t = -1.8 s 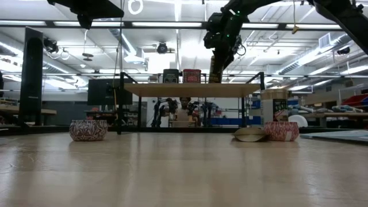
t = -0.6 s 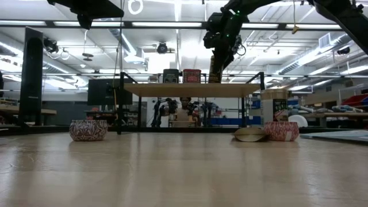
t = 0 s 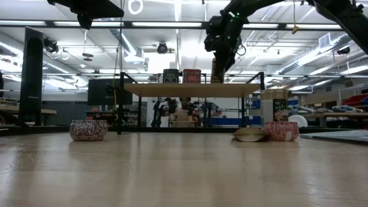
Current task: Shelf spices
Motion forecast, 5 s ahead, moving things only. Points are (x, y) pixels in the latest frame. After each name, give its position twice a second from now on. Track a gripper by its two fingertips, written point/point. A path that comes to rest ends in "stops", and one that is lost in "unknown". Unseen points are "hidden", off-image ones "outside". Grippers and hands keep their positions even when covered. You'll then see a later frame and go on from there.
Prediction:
robot's right gripper: (216, 75)/(218, 78) (213, 78)/(215, 80) (212, 78)/(214, 80) (210, 72)/(213, 74) (210, 53)/(213, 56) (212, 51)/(212, 51) (216, 63)/(216, 63) (216, 68)/(216, 68) (217, 69)/(217, 69) (224, 60)/(224, 60) (243, 13)/(243, 13)

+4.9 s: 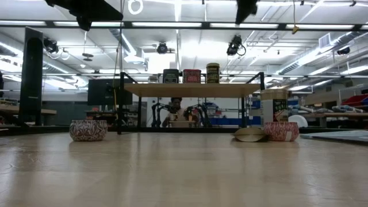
robot's right gripper: (237, 25)/(237, 25) (249, 10)/(249, 10) (266, 43)/(265, 49) (283, 60)/(280, 71) (275, 71)/(275, 82) (274, 78)/(273, 84) (277, 77)/(277, 83) (279, 76)/(278, 83) (275, 76)/(275, 84) (269, 76)/(270, 84) (273, 74)/(272, 83)

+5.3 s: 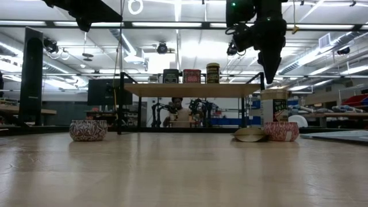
tall white and gold canister: (274, 113) (274, 113) (274, 113) (274, 113) (273, 112) (273, 113) (273, 113) (273, 113) (272, 113) (268, 101) (258, 72)
robot's right gripper: (270, 75)/(271, 84) (275, 69)/(276, 78) (269, 74)/(271, 82) (269, 89)/(272, 94) (264, 87)/(269, 92) (268, 88)/(274, 92) (264, 88)/(273, 92) (269, 98)/(278, 101) (269, 102)/(276, 105) (273, 99)/(279, 103) (258, 64)/(264, 72)

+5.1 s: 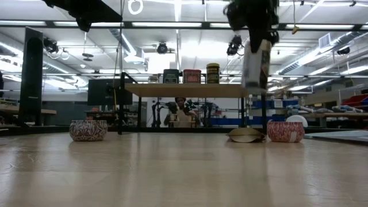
tall white and gold canister: (256, 67) (247, 66) (238, 66) (232, 67) (237, 70) (236, 72) (234, 72) (229, 71) stops
robot's right gripper: (256, 53)/(261, 63) (242, 29)/(248, 37) (233, 44)/(240, 49) (228, 58)/(234, 62) (235, 62)/(242, 65) (234, 66)/(240, 69) (232, 66)/(238, 69) (231, 65)/(237, 69) (229, 59)/(236, 62) (225, 36)/(231, 40) (227, 38)/(227, 38)

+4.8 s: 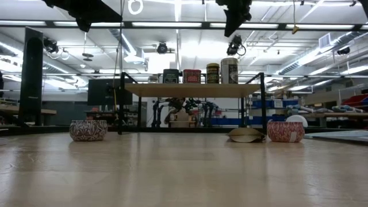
robot's left gripper: (122, 19)/(122, 19) (122, 19)/(122, 19) (122, 19)/(122, 19) (122, 19)/(122, 19) (122, 19)/(122, 19) (122, 19)/(122, 19) (122, 19)/(122, 19) (122, 19)/(122, 19) (125, 19)/(125, 19) (190, 42)/(191, 40) (222, 85)/(226, 90)
robot's right gripper: (226, 36)/(227, 37) (231, 50)/(231, 50) (226, 64)/(226, 64) (226, 70)/(226, 70) (226, 71)/(226, 71) (227, 71)/(227, 71) (229, 72)/(229, 72) (224, 69)/(224, 69) (205, 22)/(205, 22) outside outside

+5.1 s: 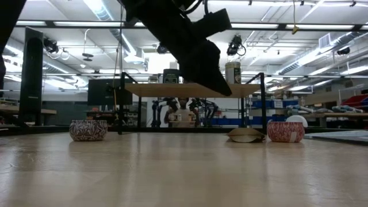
brown paper pouch: (246, 135) (246, 135) (246, 135) (246, 135) (246, 135) (243, 131) (246, 112) (253, 82) (241, 50) (236, 32) hidden
robot's left gripper: (226, 88)/(230, 93) (240, 107)/(243, 115) (236, 121)/(238, 131) (233, 128)/(236, 138) (235, 127)/(238, 133) (235, 130)/(235, 130) (234, 105)/(234, 105) (239, 63)/(239, 63) (231, 26)/(231, 26) (228, 5)/(228, 5) outside

